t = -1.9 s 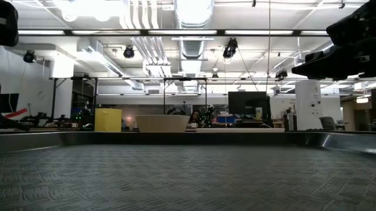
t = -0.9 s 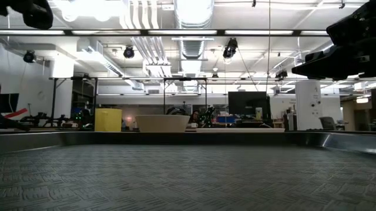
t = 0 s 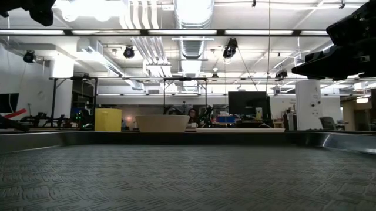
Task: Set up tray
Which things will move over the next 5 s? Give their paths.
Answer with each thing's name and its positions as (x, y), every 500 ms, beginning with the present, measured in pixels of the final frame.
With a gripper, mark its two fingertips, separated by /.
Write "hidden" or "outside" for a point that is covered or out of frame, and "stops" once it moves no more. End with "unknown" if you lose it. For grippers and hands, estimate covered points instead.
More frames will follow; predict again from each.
robot's left gripper: outside outside (94, 10)/(90, 3) (112, 56)/(114, 51) (109, 88)/(113, 83) (113, 98)/(118, 95) (115, 108)/(120, 106) (114, 108)/(119, 107) (108, 115)/(113, 114) stops

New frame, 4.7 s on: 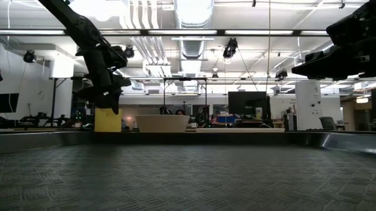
yellow mug: (108, 121) (109, 121) (110, 120) (116, 117) (124, 112) (119, 110) (107, 108) (95, 106) (83, 107) (77, 112) (78, 115)
robot's left gripper: (109, 117)/(114, 116) (109, 118)/(114, 117) (110, 119)/(110, 119) (120, 111)/(120, 111) (127, 105)/(127, 105) (121, 101)/(121, 101) (110, 94)/(110, 94) (90, 87)/(90, 87) (80, 94)/(80, 94) (75, 102)/(74, 102) (77, 103)/(73, 101)

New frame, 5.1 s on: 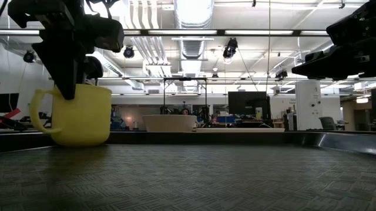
robot's left gripper: (77, 103)/(72, 100) (94, 82)/(89, 77) (111, 56)/(107, 49) (123, 47)/(115, 42) (112, 21)/(103, 17) (106, 28)/(100, 24) (98, 22)/(91, 18) (86, 8)/(77, 2) (68, 2)/outside (73, 20)/(65, 16) (74, 32)/(66, 29)

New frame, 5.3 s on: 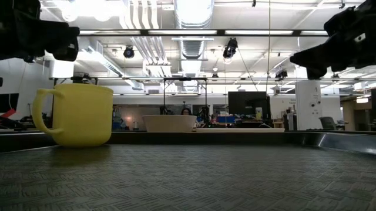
white plate: (240, 131) (240, 131) (240, 131) (240, 131) (240, 131) (240, 131) (240, 131) (240, 131) (240, 131) (246, 127) (250, 115)
robot's right gripper: (292, 57)/(290, 59) (292, 28)/(289, 30) (283, 27)/(281, 28) (267, 41)/(265, 41) (259, 78)/(257, 75) (256, 98)/(251, 92) (249, 114)/(244, 110) (246, 130)/(244, 127) (249, 138)/(248, 135) (252, 134)/(252, 134) (255, 112)/(255, 112)

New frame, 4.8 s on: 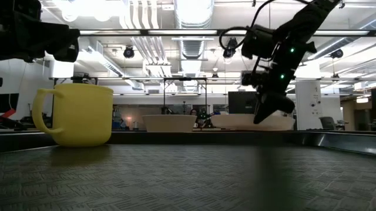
white plate: (253, 123) (245, 104) (223, 96) (201, 89) (175, 69) (148, 57) (123, 59) (108, 67) (95, 67) (88, 63) (87, 69)
robot's left gripper: (75, 42)/(66, 40) (75, 42)/(66, 40) (75, 42)/(66, 40) (75, 42)/(66, 40) (75, 43)/(67, 41) (75, 43)/(67, 41) (77, 51)/(68, 50) (78, 61)/(69, 60) (79, 71)/(70, 71) (79, 79)/(70, 79) (79, 81)/(69, 81)
robot's right gripper: (254, 122)/(254, 122) (261, 101)/(261, 101) (268, 85)/(268, 85) (286, 79)/(286, 79) (306, 56)/(306, 56) (302, 58)/(302, 58) (275, 80)/(275, 80) (248, 93)/(248, 92) (229, 86)/(229, 86) (214, 76)/(214, 76) (207, 70)/(201, 69)

